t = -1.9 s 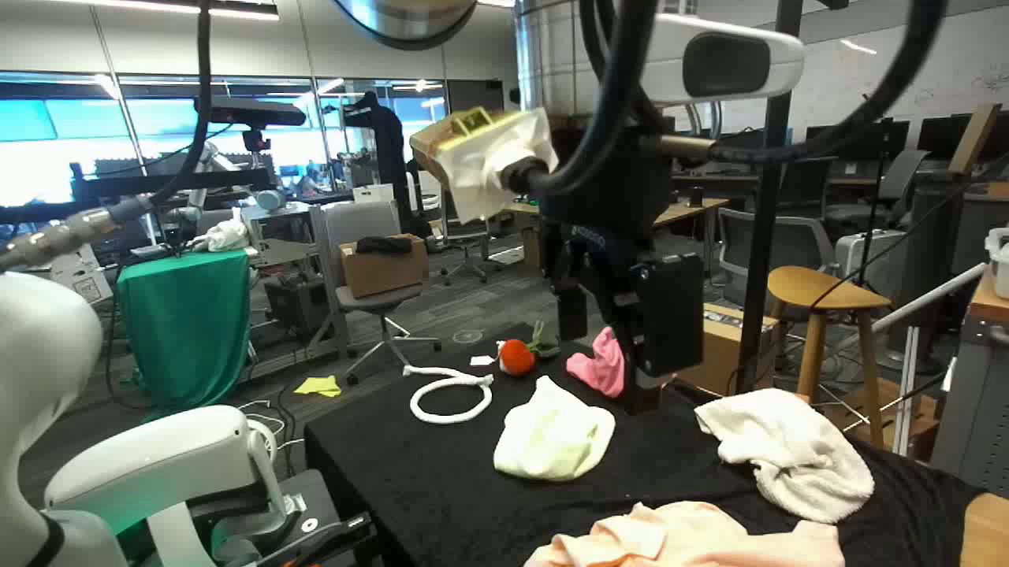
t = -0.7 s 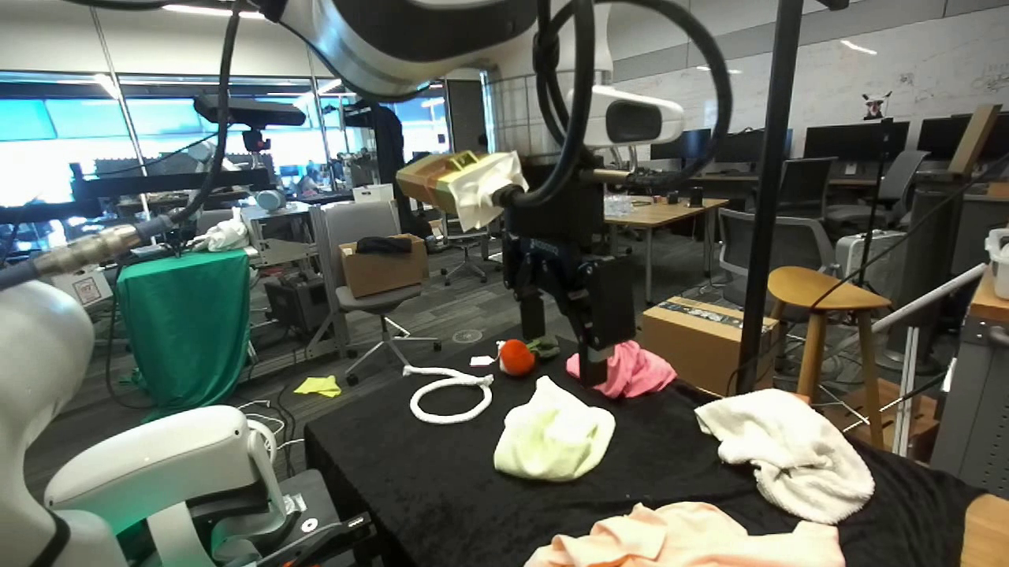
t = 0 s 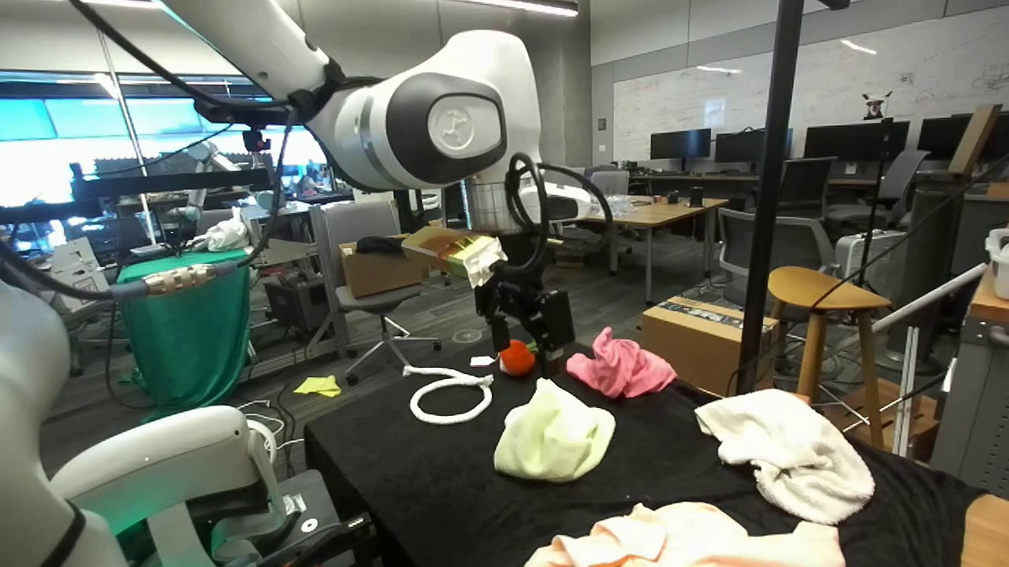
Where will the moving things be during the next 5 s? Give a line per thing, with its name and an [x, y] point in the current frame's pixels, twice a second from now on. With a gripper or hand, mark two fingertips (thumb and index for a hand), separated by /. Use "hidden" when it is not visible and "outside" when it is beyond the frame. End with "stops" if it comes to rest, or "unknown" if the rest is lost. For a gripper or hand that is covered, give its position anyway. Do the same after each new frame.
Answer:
human hand on the right: outside [50, 235]/[78, 243] [90, 247]/[120, 257] [99, 262]/[122, 265] [106, 274]/[123, 273] [112, 282]/[123, 282] outside outside outside outside outside
gripper: [552, 373]/[506, 350] [535, 356]/[494, 338] [519, 346]/[484, 330] [504, 356]/[476, 336] [489, 366]/[468, 340] [481, 388]/[462, 361] [480, 392]/[460, 366] [483, 386]/[464, 360] [485, 383]/[465, 357] [481, 378]/[471, 364] [479, 369]/[476, 366]

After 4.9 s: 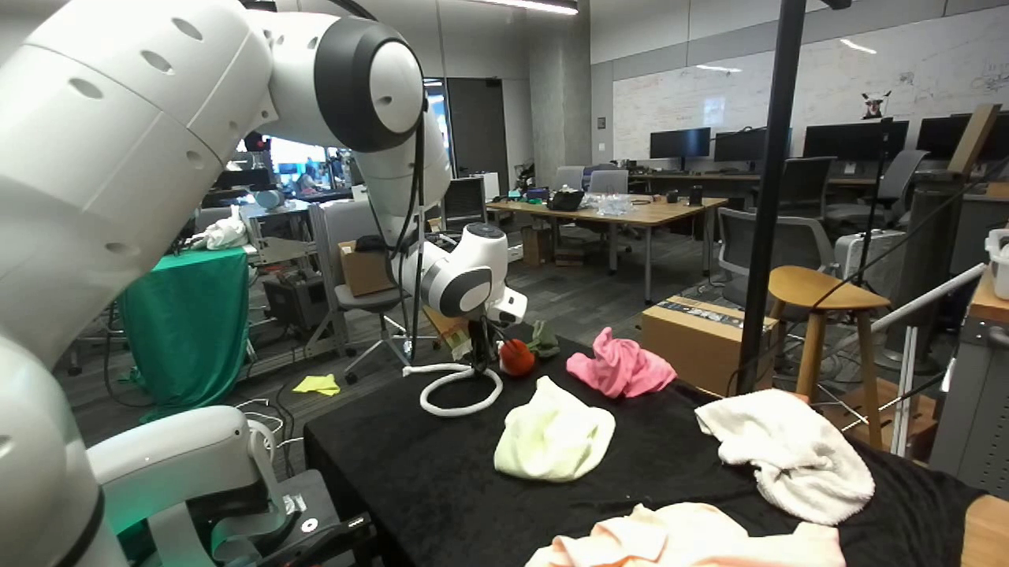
white rope: [456, 387] [471, 389] [494, 389] [527, 386] [559, 382] [562, 390] [557, 409] [583, 446] stops
human hand on the right: outside outside outside outside outside outside [13, 230]/[26, 229] [39, 229]/[61, 232] [79, 231]/[103, 236] [118, 233]/[145, 240] [150, 243]/[177, 250]
gripper: [479, 370]/[476, 367] [489, 367]/[487, 364] [538, 353]/[534, 351] [576, 318]/[571, 315] [587, 311]/[582, 309] [576, 323]/[571, 320] [556, 334]/[551, 332] [563, 331]/[543, 321] [564, 318]/[526, 304] [558, 298]/[518, 290] [544, 306]/[508, 299]

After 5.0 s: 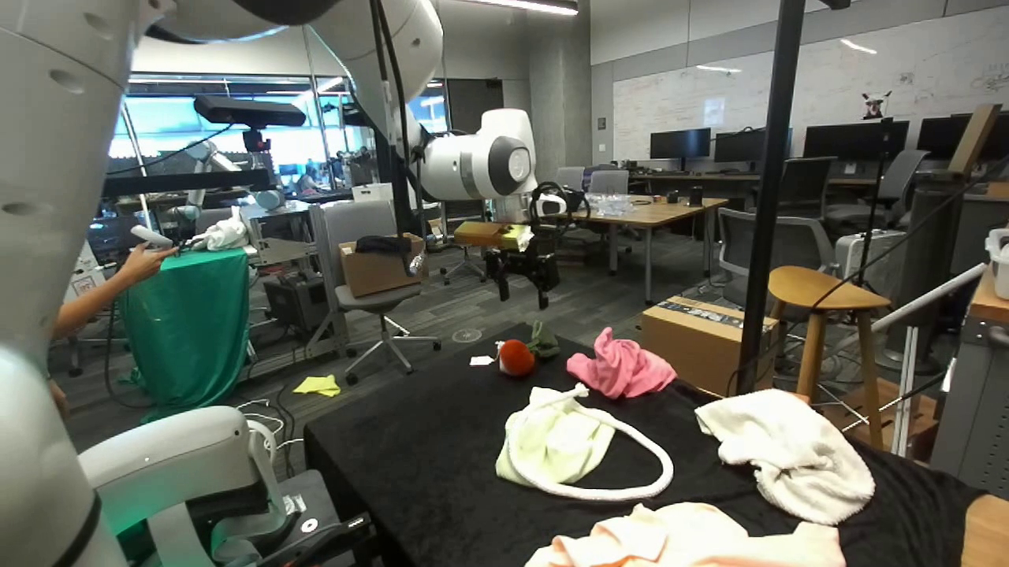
red plush radish with green leaves: [523, 351] [523, 351] [523, 351] [525, 352] [522, 352] [517, 339] [534, 322] [560, 347] [571, 389] [571, 417] [571, 431]
human hand on the right: [150, 243]/[177, 250] [149, 259]/[174, 266] [156, 276]/[175, 279] outside outside outside outside outside outside outside outside
human hand on the left: [68, 408]/[61, 419] outside outside outside outside outside [89, 405]/[80, 415] [95, 407]/[82, 418] stops
gripper: [544, 306]/[508, 299] [532, 329]/[501, 319] [536, 347]/[506, 336] [537, 357]/[516, 348] [526, 356]/[519, 354] [515, 334]/[510, 333] [538, 310]/[533, 309] [566, 338]/[559, 336] [575, 383]/[568, 381] [562, 425]/[556, 422] [566, 432]/[549, 422]

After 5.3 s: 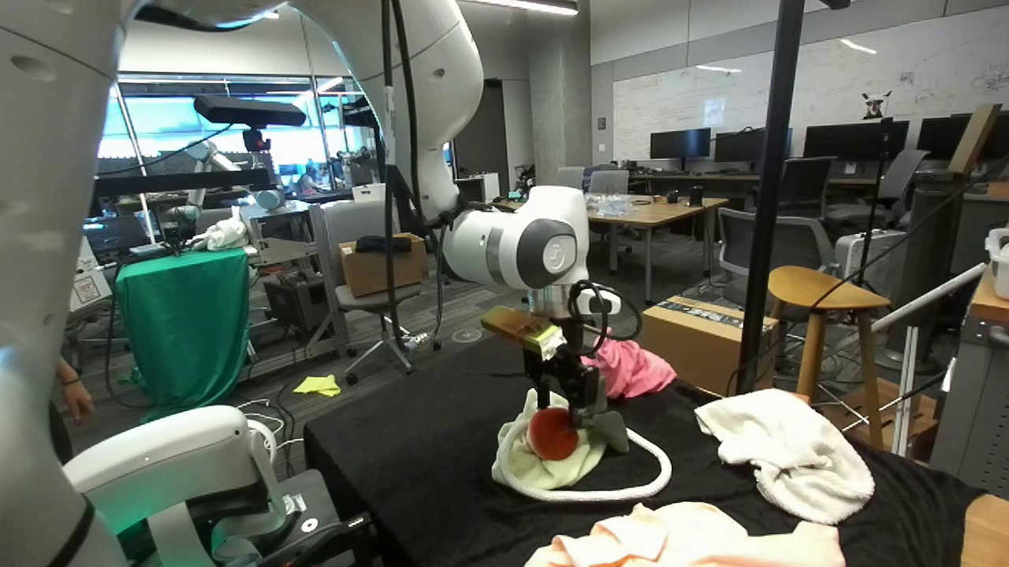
pink cloth: [620, 367] [620, 367] [620, 367] [620, 367] [620, 367] [620, 368] [619, 369] [616, 369] [609, 362] [589, 371] [569, 379]
human hand on the right: outside [96, 255]/[125, 262] [134, 262]/[165, 270] [153, 281]/[183, 287] [150, 299]/[178, 303] [147, 310]/[168, 309] [143, 313]/[161, 310] outside outside outside outside
gripper: [575, 424]/[546, 407] [594, 371]/[553, 356] [603, 325]/[561, 316] [608, 328]/[568, 320] [622, 350]/[582, 342] [635, 362]/[596, 353] [630, 367]/[608, 362] [610, 369]/[605, 368] [593, 344]/[588, 343] [579, 327]/[574, 326] [557, 355]/[552, 353]

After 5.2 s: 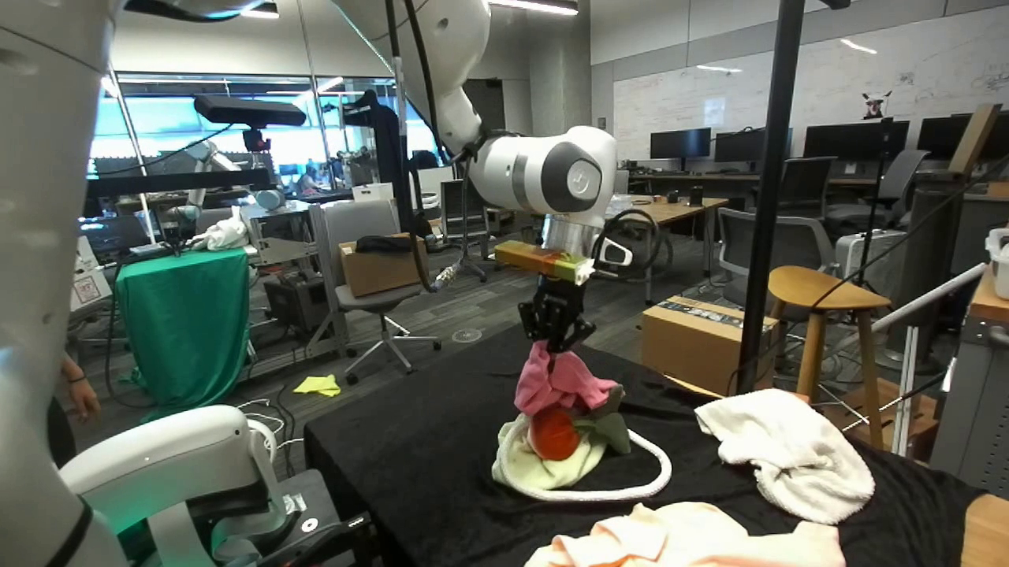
gripper: [549, 372]/[544, 370] [550, 400]/[541, 395] [570, 408]/[540, 389] [592, 386]/[554, 363] [628, 380]/[587, 355] [657, 427]/[622, 383] [642, 501]/[624, 439] [622, 551]/[615, 481] outside/[595, 504] [598, 565]/[590, 500] outside/[599, 531]

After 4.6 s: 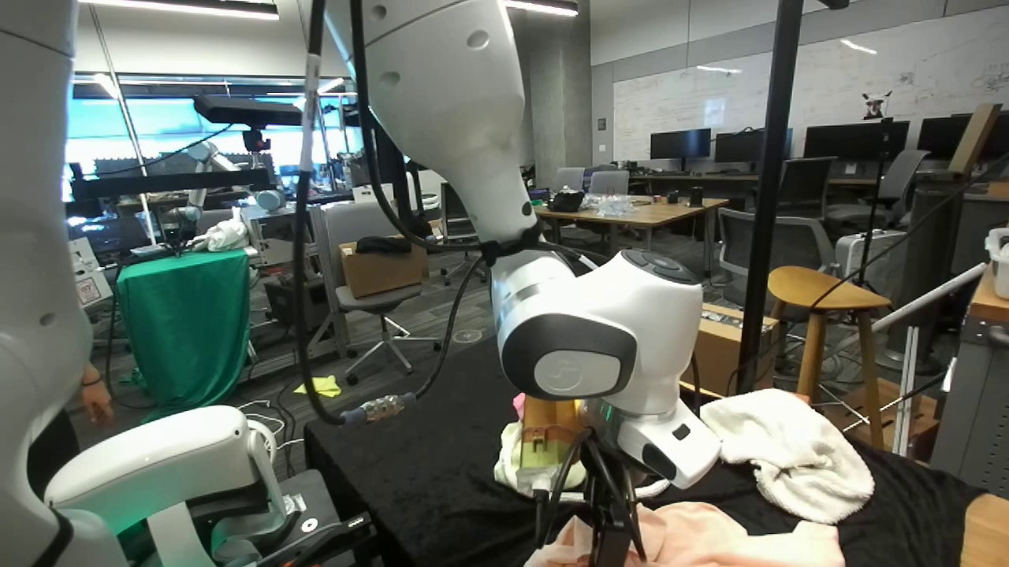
peach cloth: [683, 542] [684, 542] [686, 543] [667, 527] [655, 520] stops
gripper: [599, 565]/[591, 502] outside/[603, 544] [618, 559]/[617, 553] [634, 458]/[632, 451] [615, 368]/[612, 363] [604, 339]/[598, 333] [665, 427]/[638, 386] [670, 552]/[649, 474] outside/[654, 546] outside outside

